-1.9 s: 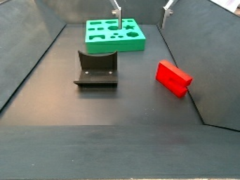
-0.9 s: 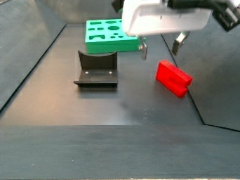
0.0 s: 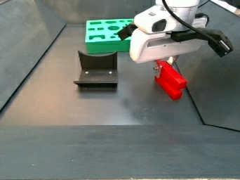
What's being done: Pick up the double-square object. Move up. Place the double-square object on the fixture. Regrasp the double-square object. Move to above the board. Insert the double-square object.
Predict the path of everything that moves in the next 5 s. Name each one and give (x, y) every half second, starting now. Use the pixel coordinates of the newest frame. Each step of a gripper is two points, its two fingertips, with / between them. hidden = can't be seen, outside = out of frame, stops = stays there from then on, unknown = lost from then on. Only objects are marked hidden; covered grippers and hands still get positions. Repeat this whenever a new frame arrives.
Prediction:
red double-square block: (170, 79) (169, 78) (169, 75) (172, 65) (177, 49) (184, 31) (164, 20) (144, 8) (129, 4) (116, 16) (105, 23)
gripper: (154, 77)/(168, 73) (155, 75)/(165, 72) (156, 73)/(166, 71) (157, 64)/(168, 62) (160, 48)/(171, 46) (165, 28)/(177, 26) (150, 12)/(164, 13) (133, 3)/(148, 5) outside/(134, 0) (108, 14)/(123, 15) (97, 17)/(111, 18)

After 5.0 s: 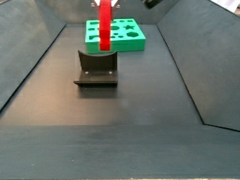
red double-square block: (105, 23) (97, 24) (98, 43) (97, 59) stops
gripper: (97, 17)/(111, 18) (89, 16)/(103, 17) (90, 32)/(104, 32) (90, 50)/(102, 49) (89, 50)/(102, 50) (80, 44)/(108, 43) (75, 20)/(107, 20) (75, 6)/(107, 5) (78, 5)/(109, 3) (78, 8)/(110, 4) (78, 8)/(110, 5)

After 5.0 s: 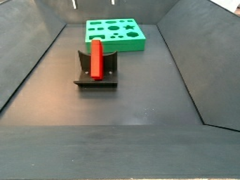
red double-square block: (97, 60) (97, 60) (97, 60) (97, 60) (97, 60) (97, 60) (92, 51) (87, 42) (80, 21) (76, 6) hidden
gripper: (78, 8)/(110, 5) (79, 7)/(112, 5) (78, 5)/(112, 3) (79, 9)/(112, 6) (82, 34)/(113, 32) (85, 54)/(113, 52) (93, 62)/(105, 61) (83, 46)/(96, 45) (76, 25)/(91, 24) outside outside

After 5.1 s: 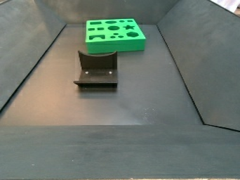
red double-square block: hidden hidden hidden hidden hidden hidden hidden (97, 0) (97, 1) (96, 2) (94, 10)
gripper: outside outside outside outside outside outside outside outside outside outside/(99, 1) (97, 8)/(97, 11)

